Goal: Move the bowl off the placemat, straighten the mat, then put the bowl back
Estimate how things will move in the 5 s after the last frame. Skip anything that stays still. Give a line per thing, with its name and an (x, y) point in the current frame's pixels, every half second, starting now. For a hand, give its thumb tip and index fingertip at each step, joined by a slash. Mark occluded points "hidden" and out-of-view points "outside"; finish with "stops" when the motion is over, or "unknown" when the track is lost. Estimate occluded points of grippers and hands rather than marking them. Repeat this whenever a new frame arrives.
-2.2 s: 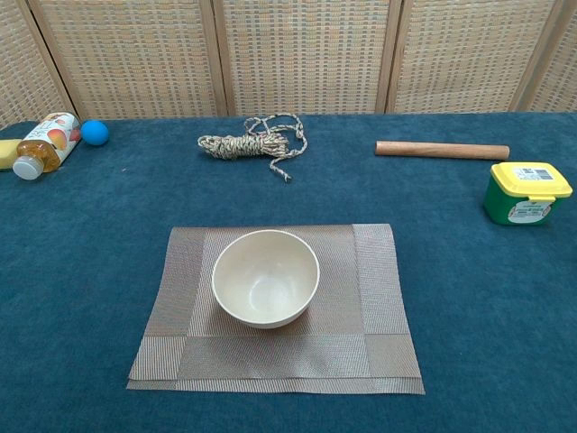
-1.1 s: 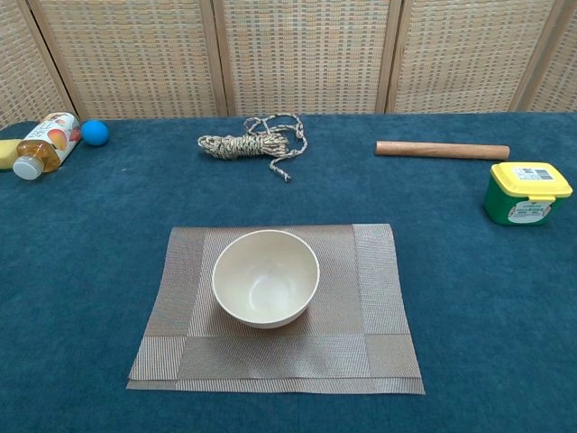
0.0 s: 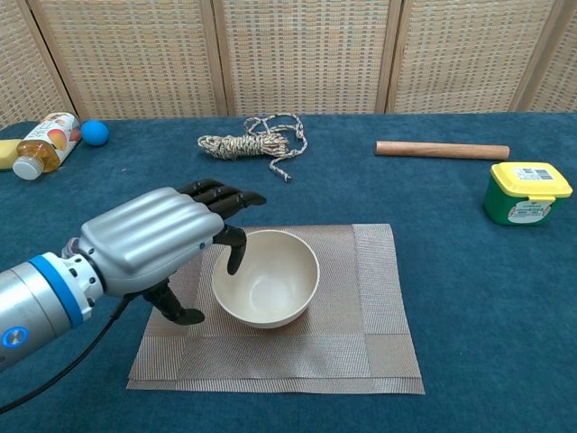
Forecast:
cream bowl: (266, 279) (268, 271) (254, 255) (136, 200) (18, 219) (3, 247) (4, 258) stops
left robot hand: (202, 317)/(232, 272) (223, 308)/(239, 283) (224, 292)/(224, 283) (112, 241)/(110, 226) (0, 253)/(0, 235) outside outside outside (22, 279)/(47, 231) (115, 357)/(155, 308) (117, 378)/(158, 330)

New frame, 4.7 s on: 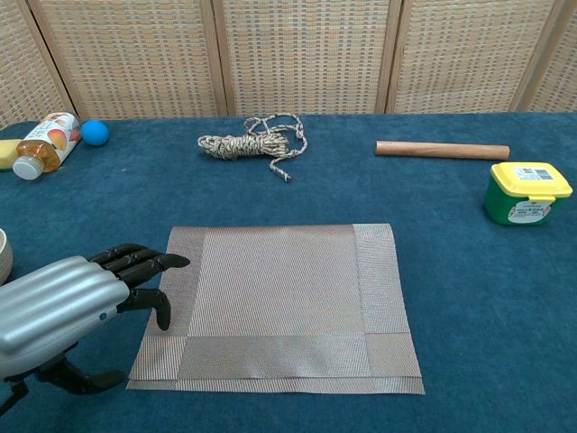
grey-brown woven placemat: (278, 311) (278, 311) (278, 311) (280, 310) (282, 308) (281, 309) (278, 313) (275, 314) (274, 288) (266, 253) (252, 243)
left robot hand: (122, 376)/(164, 327) (114, 379)/(154, 331) (131, 382)/(166, 336) (144, 375)/(173, 338) (158, 366)/(187, 331) (167, 362)/(197, 325) (166, 351)/(186, 328) (162, 313)/(171, 297) (160, 220)/(165, 205) (160, 137)/(163, 118) (162, 134)/(169, 102)

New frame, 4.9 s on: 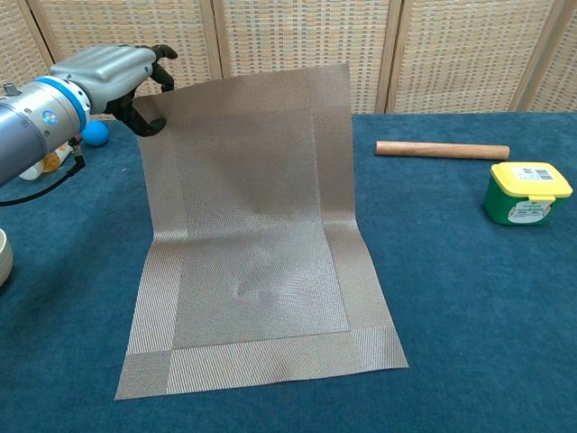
grey-brown woven placemat: (254, 237) (247, 259) (248, 263) (249, 265) (249, 265) (249, 265) (249, 265) (249, 265) (249, 265) (250, 264) (250, 261)
left robot hand: (164, 122)/(168, 97) (155, 168)/(174, 116) (74, 169)/(93, 103) outside outside outside outside outside outside outside outside
right robot hand: outside outside outside outside outside (485, 326)/(445, 185) (410, 348)/(385, 219) (377, 352)/(365, 233) (364, 361)/(356, 247) (364, 347)/(362, 233) (367, 318)/(370, 227)

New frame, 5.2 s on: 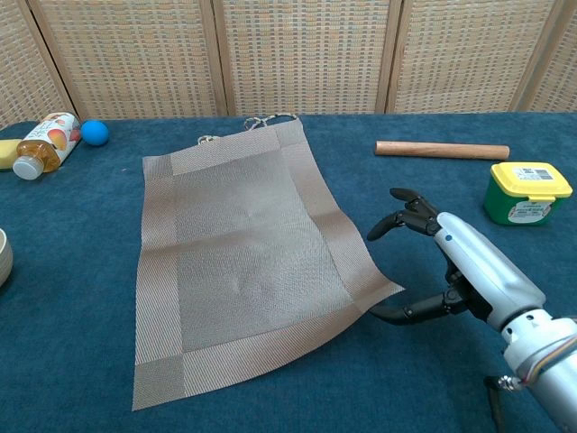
grey-brown woven placemat: (249, 260) (248, 260) (246, 257) (251, 258) (291, 281) (381, 292) (421, 281) (427, 275) stops
left robot hand: outside outside outside outside outside outside outside outside outside (92, 227)/(137, 144) (161, 253)/(205, 185)
right robot hand: (369, 309)/(369, 238) (374, 298)/(389, 279) (382, 280)/(390, 274) (395, 271)/(402, 265) (478, 270)/(486, 262) outside outside outside outside outside outside

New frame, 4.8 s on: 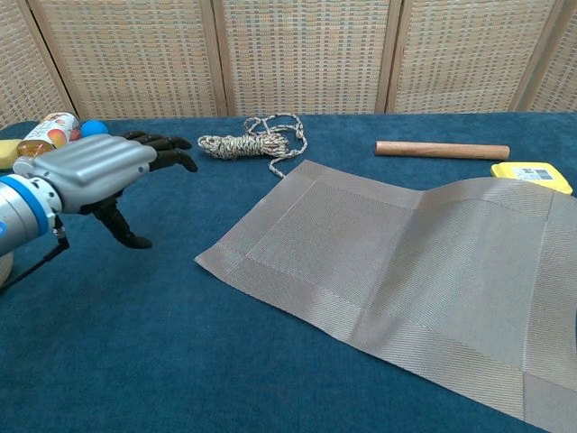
grey-brown woven placemat: (427, 275) (427, 275) (427, 275) (427, 275) (426, 275) (407, 284) (378, 301) (348, 326) (340, 336) stops
left robot hand: (150, 244)/(195, 170) (178, 267)/(221, 207) (197, 271)/(233, 228) (213, 264)/(230, 244) (216, 255)/(221, 246) (196, 276)/(201, 267) (163, 317)/(169, 308) (130, 380)/(138, 370) (129, 427)/(136, 413) (85, 431)/(194, 333) (15, 354)/(90, 252)

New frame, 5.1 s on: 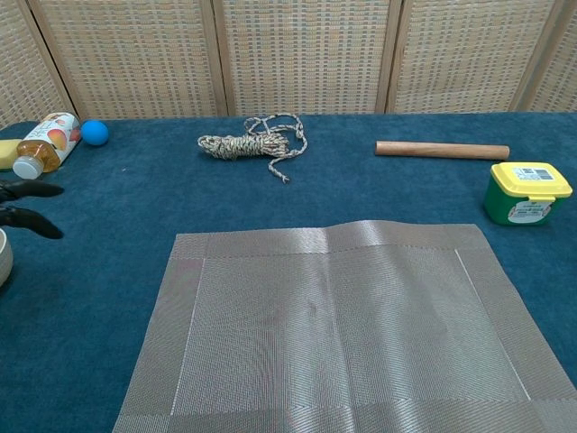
cream bowl: (5, 258) (5, 258) (5, 258) (5, 257) (10, 248) (49, 216) (246, 249) (339, 282) (360, 300) stops
left robot hand: (0, 334)/(61, 235) outside outside outside outside (37, 262)/(28, 243) (223, 296)/(221, 279) (308, 325)/(314, 310) (307, 355)/(373, 268) (183, 289)/(237, 177) outside

